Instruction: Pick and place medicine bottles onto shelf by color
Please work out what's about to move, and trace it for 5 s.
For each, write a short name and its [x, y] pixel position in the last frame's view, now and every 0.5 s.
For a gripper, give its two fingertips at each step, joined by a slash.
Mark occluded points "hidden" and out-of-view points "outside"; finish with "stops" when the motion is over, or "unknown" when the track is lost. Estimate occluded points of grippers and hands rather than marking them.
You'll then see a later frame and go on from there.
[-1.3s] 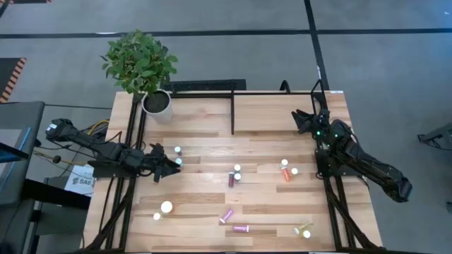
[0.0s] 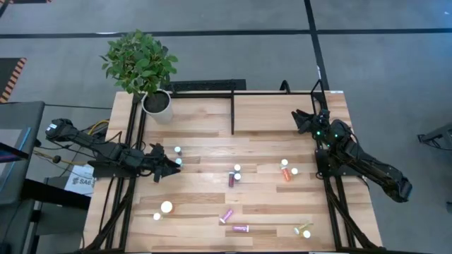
robot's right gripper: [292, 111]/[298, 110] [292, 111]/[298, 110] [292, 111]/[298, 110] [292, 111]/[298, 110] [292, 111]/[292, 113] [288, 117]/[287, 122] [290, 115]/[288, 118] [301, 109]/[298, 105] [287, 112]/[293, 111] [283, 136]/[293, 134] [281, 152]/[293, 150]

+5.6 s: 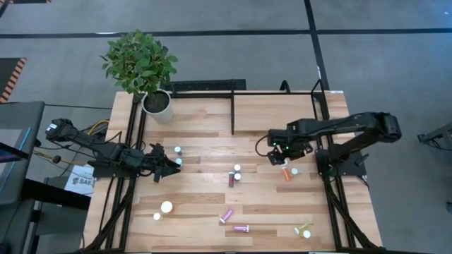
white-capped orange bottle: [284, 164] [284, 164] [284, 164] [284, 164] [283, 163] [281, 156] [283, 128] [292, 114] [291, 107] [287, 103] [285, 101]
robot's right gripper: [280, 164]/[292, 160] [280, 166]/[292, 161] [280, 168]/[292, 164] [280, 166]/[291, 163] [280, 165]/[286, 163] [280, 157]/[285, 156] [281, 127]/[287, 127] [290, 112]/[296, 114] [288, 110]/[293, 112] [281, 101]/[286, 104] [281, 100]/[286, 104]

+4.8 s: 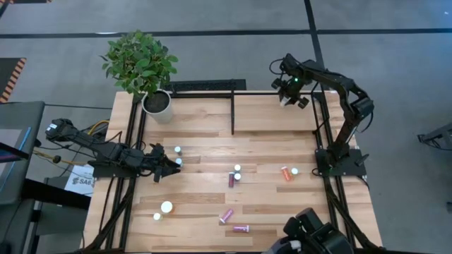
robot's right gripper: [280, 101]/[285, 105] [281, 100]/[286, 104] [280, 95]/[289, 101] [277, 88]/[288, 90] [292, 86]/[303, 87] [295, 115]/[306, 114] [293, 144]/[305, 142] [291, 160]/[302, 160] [290, 171]/[303, 171] [287, 173]/[302, 173] [288, 172]/[299, 172]

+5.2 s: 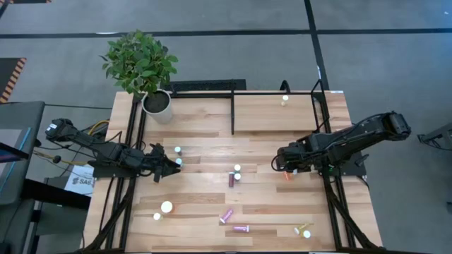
white-capped orange bottle: [295, 171] [293, 169] [292, 151] [292, 133] [294, 120] [295, 109] [295, 102] hidden hidden hidden hidden
robot's right gripper: [289, 172]/[297, 172] [288, 169]/[294, 169] [288, 153]/[294, 155] [290, 130]/[293, 135] [293, 116]/[295, 121] [292, 104]/[296, 108] [294, 101]/[299, 101] [295, 103]/[300, 100] [296, 102]/[300, 100] [297, 102]/[301, 99] [294, 99]/[298, 96]

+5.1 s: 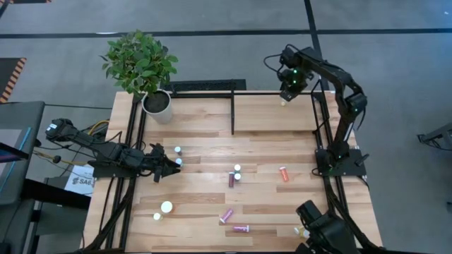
robot's right gripper: [294, 100]/[298, 96] [293, 99]/[297, 95] [291, 100]/[295, 96] [292, 102]/[296, 98] [293, 103]/[297, 99] [297, 102]/[301, 98] [298, 102]/[303, 98] [297, 101]/[301, 97] [297, 102]/[301, 97] [295, 93]/[300, 88] [298, 88]/[304, 86]

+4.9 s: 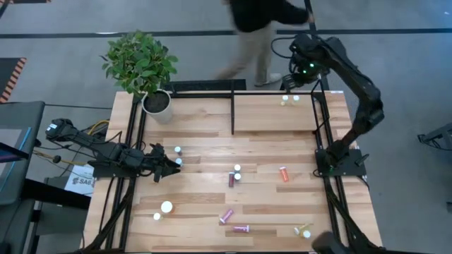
robot's right gripper: [297, 87]/[303, 85] [294, 109]/[299, 108] [289, 151]/[293, 150] [290, 171]/[296, 169] [288, 180]/[297, 176] [283, 181]/[294, 176] [281, 181]/[291, 176] [282, 180]/[289, 177] stops

